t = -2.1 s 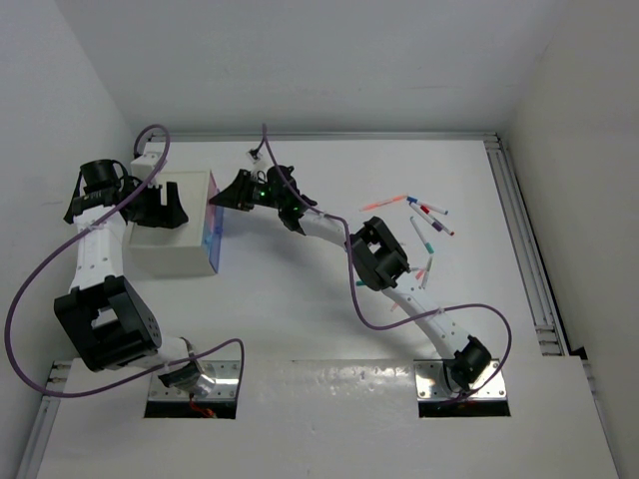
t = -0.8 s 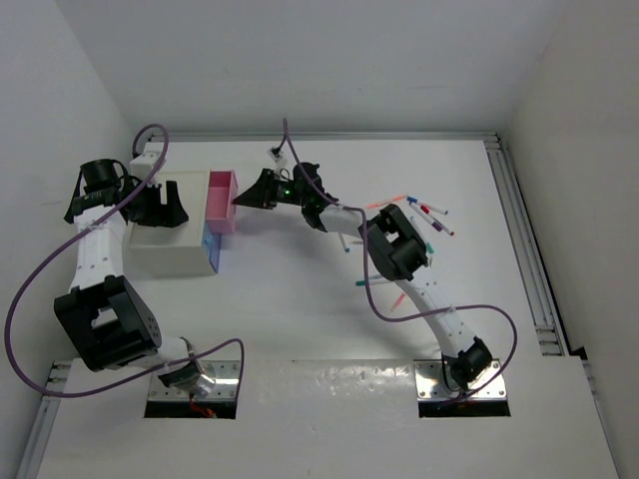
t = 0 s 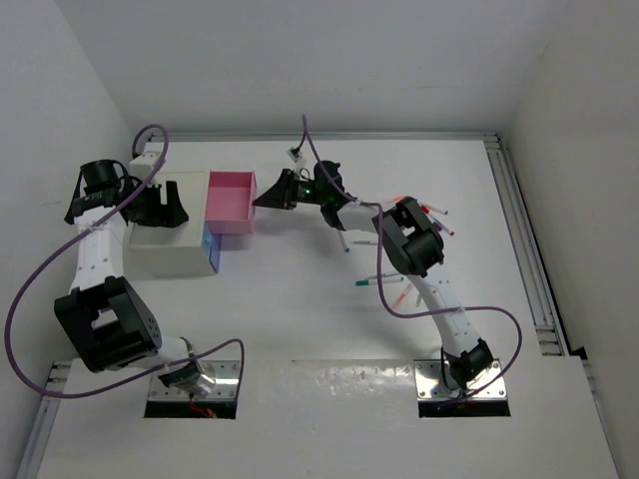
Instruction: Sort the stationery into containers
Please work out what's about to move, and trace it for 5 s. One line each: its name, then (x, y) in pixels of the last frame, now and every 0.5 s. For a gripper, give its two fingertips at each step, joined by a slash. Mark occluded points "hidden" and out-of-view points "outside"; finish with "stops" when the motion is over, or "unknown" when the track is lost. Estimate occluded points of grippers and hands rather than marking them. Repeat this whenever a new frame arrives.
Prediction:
light blue capped marker: (341, 234) (341, 234) (341, 234) (341, 234) (341, 234) (338, 233) (322, 222) (259, 156) (230, 187) (236, 191) hidden
robot's left gripper: (164, 217)/(188, 219) (162, 211)/(186, 214) (162, 202)/(187, 206) (155, 205)/(186, 208) (156, 215)/(187, 217) (158, 218)/(188, 221) (165, 224)/(193, 226) (166, 223)/(194, 225) (162, 225)/(190, 225) stops
robot's right gripper: (256, 202)/(258, 202) (267, 199)/(275, 203) (294, 188)/(308, 184) (322, 236)/(337, 227) (333, 240)/(344, 234) (336, 233)/(338, 232) (319, 215)/(320, 215) (245, 145)/(246, 145) (230, 182)/(231, 182) (230, 190)/(241, 188) (263, 166)/(270, 163)

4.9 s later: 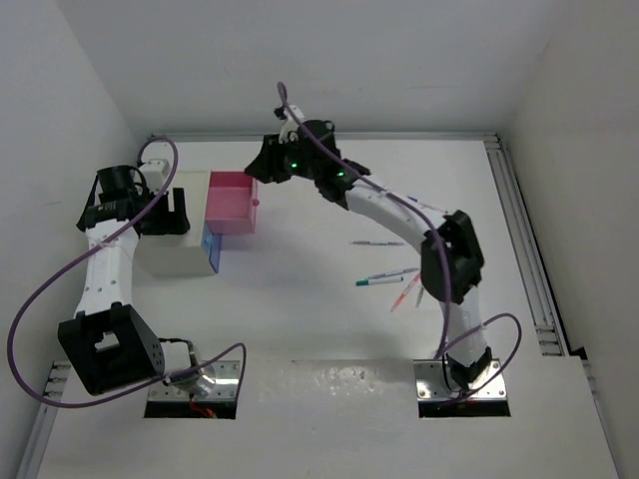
dark teal capped marker: (379, 281) (379, 281) (379, 281) (379, 281) (379, 281) (379, 281) (378, 283) (338, 253) (260, 183) (239, 184) (239, 202)
robot's right gripper: (248, 169)/(256, 167) (371, 262)/(372, 260) (408, 283)/(411, 275) (407, 288)/(410, 281) (399, 287)/(406, 275) (387, 288)/(390, 276) (377, 287)/(378, 281) (331, 257)/(332, 256) (259, 183)/(260, 183) (240, 182)/(241, 182) (234, 183)/(245, 187)

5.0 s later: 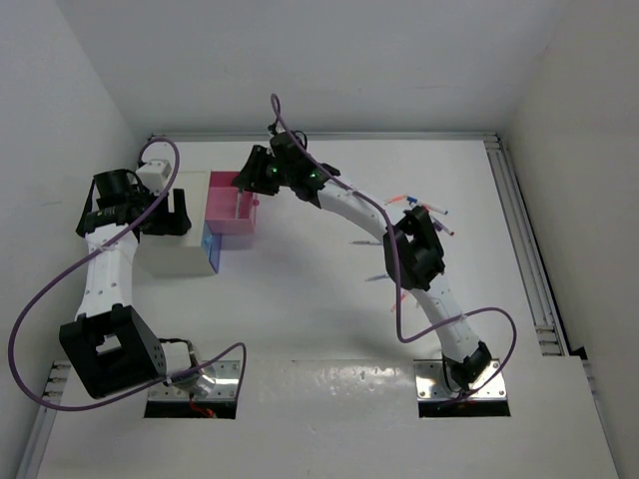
mint green capped marker: hidden hidden (421, 235) (421, 235) (419, 236) (394, 225) (336, 253) hidden hidden hidden (235, 186)
robot's left gripper: (162, 222)/(189, 224) (162, 222)/(189, 224) (163, 225)/(190, 226) (164, 223)/(191, 226) (167, 217)/(194, 221) (208, 189)/(227, 210) (307, 233)/(303, 260) (326, 255)/(316, 279) (320, 264)/(319, 268) (259, 220)/(261, 223) (234, 189)/(237, 190)
robot's right gripper: (234, 183)/(245, 187) (333, 150)/(337, 151) (421, 209)/(425, 207) (420, 242)/(425, 239) (420, 242)/(423, 241) (398, 231)/(399, 231) (342, 260)/(342, 260) (331, 271)/(332, 271) (327, 259)/(331, 259) (390, 206)/(396, 209) (396, 228)/(403, 231)

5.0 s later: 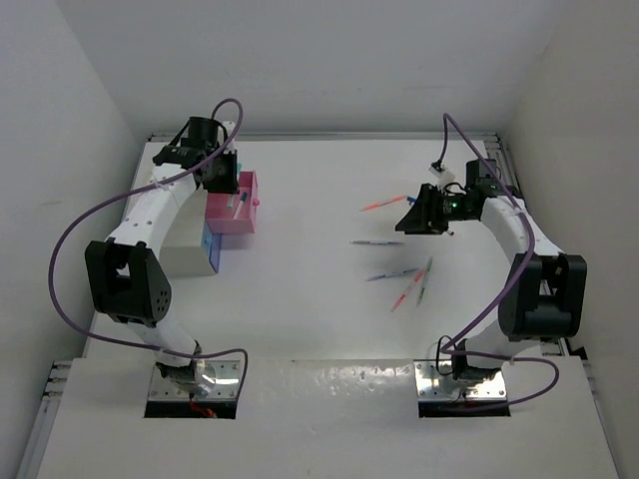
robot's left gripper: (234, 190)/(237, 190) (229, 198)/(232, 198) (225, 201)/(239, 201) (231, 159)/(246, 162) (234, 165)/(249, 170) stops
robot's right gripper: (396, 228)/(404, 231) (398, 226)/(405, 229) (404, 226)/(413, 228) (430, 218)/(439, 215) (436, 230)/(444, 226) (437, 239)/(444, 235) (437, 228)/(446, 223) (437, 220)/(443, 216) (433, 217)/(439, 213) (431, 217)/(436, 211) (424, 219)/(431, 212)

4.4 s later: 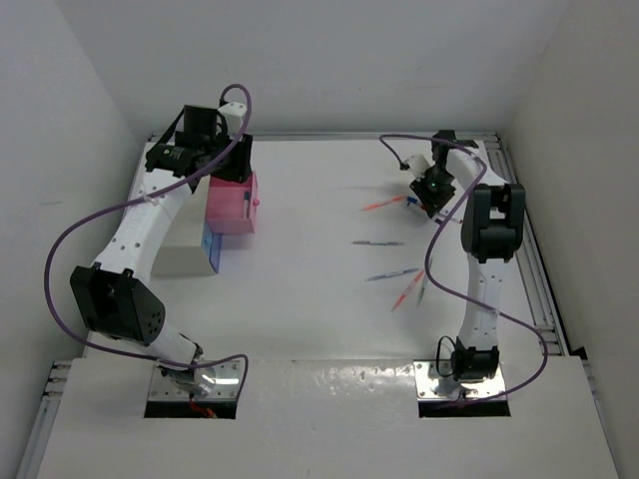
robot's right gripper: (431, 216)/(437, 212) (424, 218)/(431, 212) (424, 218)/(430, 212) (414, 216)/(424, 213) (403, 206)/(416, 203) (409, 211)/(418, 208) (414, 216)/(421, 213) (417, 213)/(431, 209) (416, 199)/(441, 189) (412, 219)/(434, 211) (411, 227)/(432, 220)

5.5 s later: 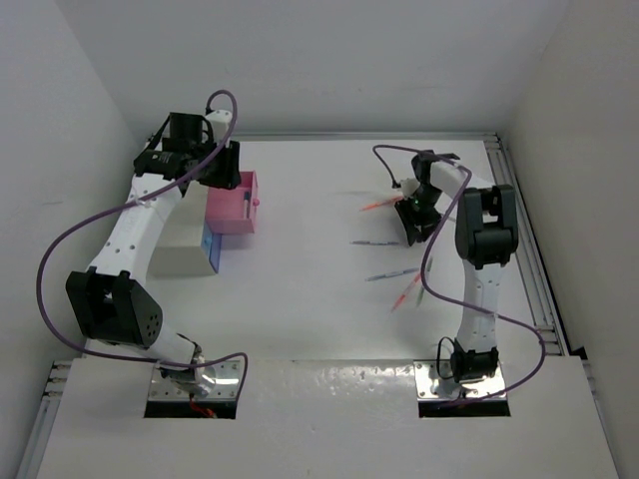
purple capped marker: hidden (418, 221) (416, 221) (384, 228) (332, 256) (314, 260) (305, 253) (275, 218) (236, 186) (230, 187) (229, 188)
robot's left gripper: (226, 176)/(240, 180) (225, 182)/(239, 185) (230, 186)/(244, 192) (268, 205)/(276, 225) (313, 241)/(307, 263) (319, 255)/(312, 275) (310, 264)/(309, 268) (273, 213)/(276, 216) (238, 187)/(241, 188) (232, 189)/(235, 189) (229, 190)/(233, 190)
robot's right gripper: (412, 244)/(423, 241) (418, 236)/(427, 234) (420, 231)/(421, 231) (384, 234)/(384, 234) (335, 268)/(336, 268) (321, 273)/(321, 273) (322, 265)/(324, 264) (399, 202)/(418, 198) (434, 187)/(459, 184) (427, 191)/(447, 191) (423, 187)/(443, 187)

